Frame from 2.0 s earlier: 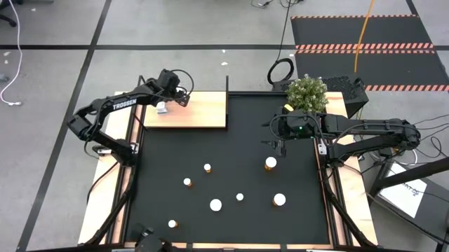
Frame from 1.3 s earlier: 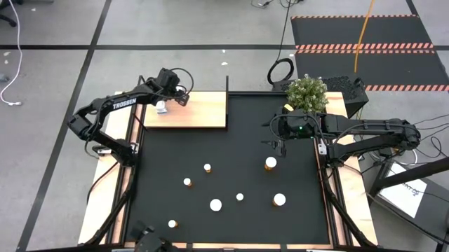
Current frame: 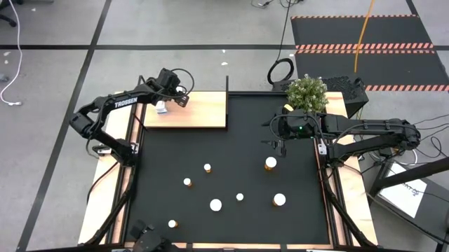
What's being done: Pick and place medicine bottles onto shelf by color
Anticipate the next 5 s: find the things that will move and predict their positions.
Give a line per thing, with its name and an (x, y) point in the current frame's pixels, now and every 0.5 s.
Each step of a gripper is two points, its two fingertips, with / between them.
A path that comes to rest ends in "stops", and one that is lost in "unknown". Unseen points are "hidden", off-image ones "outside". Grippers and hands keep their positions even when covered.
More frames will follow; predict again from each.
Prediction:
orange medicine bottle with white cap: (270, 165) (270, 165) (270, 165) (270, 165) (270, 165) (270, 165) (270, 165) (269, 165) (266, 165) (255, 159) (244, 144)
left gripper: (175, 87)/(182, 95) (172, 86)/(184, 97) (173, 84)/(186, 97) (178, 87)/(190, 101) (185, 93)/(195, 106) (192, 99)/(200, 111) (196, 102)/(203, 114) (197, 103)/(204, 116) (200, 104)/(206, 118) (204, 106)/(209, 122) (209, 113)/(211, 129)
right gripper: (261, 125)/(261, 142) (260, 125)/(260, 142) (261, 125)/(260, 141) (262, 131)/(261, 147) (264, 141)/(263, 157) (266, 151)/(265, 167) (267, 157)/(266, 171) (267, 158)/(266, 170) (264, 160)/(263, 170) (255, 154)/(255, 164) (245, 140)/(245, 150)

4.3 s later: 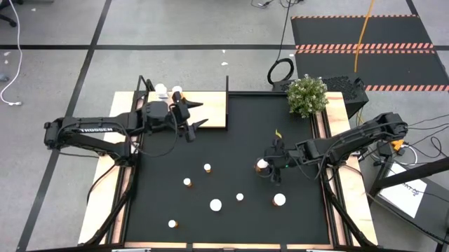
orange medicine bottle with white cap: (261, 165) (247, 150) (241, 136) (239, 140) (238, 142) (238, 142) (239, 141) (239, 141) (240, 141) (247, 143) (249, 142)
left gripper: (203, 104)/(208, 119) (206, 109)/(210, 125) (215, 120)/(213, 136) (229, 127)/(226, 143) (238, 133)/(235, 148) (238, 135)/(235, 147) stops
right gripper: (260, 160)/(260, 170) (248, 145)/(248, 155) (242, 132)/(242, 141) (240, 135)/(240, 145) (239, 137)/(239, 147) (239, 136)/(239, 147) (239, 135)/(239, 146) (239, 134)/(239, 146) (239, 134)/(239, 149) (242, 134)/(241, 150) (249, 131)/(247, 147)

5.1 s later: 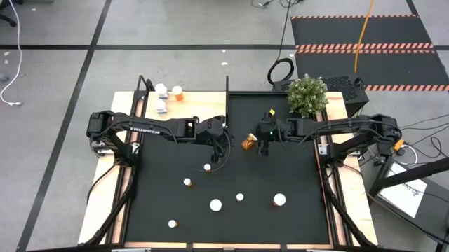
orange medicine bottle with white cap: (249, 141) (249, 141) (249, 141) (249, 141) (249, 141) (249, 141) (248, 143) (248, 143) (248, 142) (241, 134) (243, 133)
left gripper: (235, 136)/(234, 147) (233, 134)/(231, 150) (244, 131)/(241, 149) (251, 131)/(248, 148) (250, 134)/(247, 150) (249, 136)/(246, 152) (248, 138)/(246, 150) (248, 139)/(246, 149) (247, 138)/(246, 148) (241, 130)/(240, 140) (243, 129)/(242, 139)
right gripper: (250, 130)/(248, 146) (255, 129)/(251, 145) (257, 134)/(256, 149) (256, 137)/(255, 153) (260, 136)/(258, 151) (260, 135)/(258, 150) (260, 135)/(258, 150) (260, 135)/(258, 150) (260, 135)/(258, 150) (260, 135)/(257, 149) (255, 132)/(252, 147)

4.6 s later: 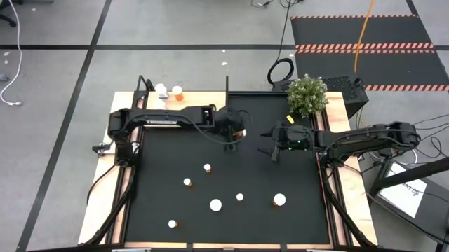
orange medicine bottle with white cap: (239, 132) (244, 133) (248, 133) (250, 133) (250, 134) (248, 135) stops
left gripper: (240, 128)/(239, 138) (243, 129)/(243, 139) (247, 130)/(246, 140) (249, 130)/(248, 141) (249, 130)/(248, 141) (248, 126)/(246, 144) (241, 125)/(239, 143) (241, 123)/(239, 140) (245, 124)/(243, 142) (249, 128)/(246, 145) (250, 130)/(248, 146)
right gripper: (260, 134)/(257, 149) (254, 131)/(251, 147) (248, 128)/(245, 145) (245, 128)/(243, 143) (246, 130)/(244, 143) (246, 134)/(244, 144) stops

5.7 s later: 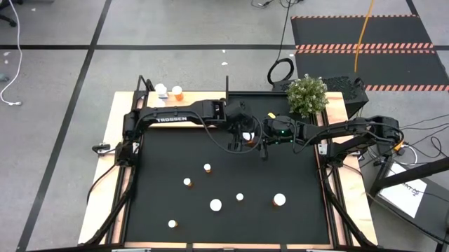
orange medicine bottle with white cap: (248, 138) (248, 138) (248, 139) (247, 140) (246, 140) (242, 139) (232, 132) (214, 121) (193, 110) (182, 107) (178, 107)
left gripper: (250, 131)/(248, 146) (249, 133)/(247, 144) (248, 133)/(246, 143) (247, 133)/(245, 144) (245, 134)/(243, 144) (243, 133)/(241, 144) (233, 126)/(232, 137) (213, 116)/(215, 125) (191, 104)/(195, 113) (179, 102)/(185, 110) (174, 102)/(181, 110)

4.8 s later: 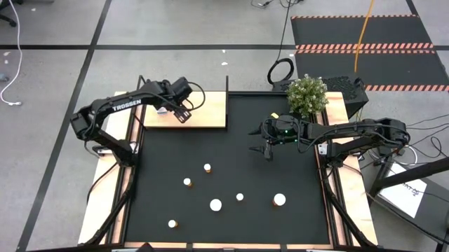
left gripper: (175, 102)/(182, 110) (173, 103)/(180, 111) (172, 102)/(180, 111) (171, 100)/(183, 112) (173, 97)/(184, 111) (189, 111)/(189, 128) (197, 134)/(196, 150) (201, 152)/(199, 168) (209, 159)/(205, 174) (211, 162)/(205, 177) (211, 162)/(204, 177)
right gripper: (248, 134)/(248, 148) (248, 134)/(248, 148) (248, 134)/(248, 148) (248, 134)/(248, 148) (248, 134)/(248, 148) (248, 132)/(247, 146) (247, 132)/(245, 146) (246, 139)/(244, 153) stops

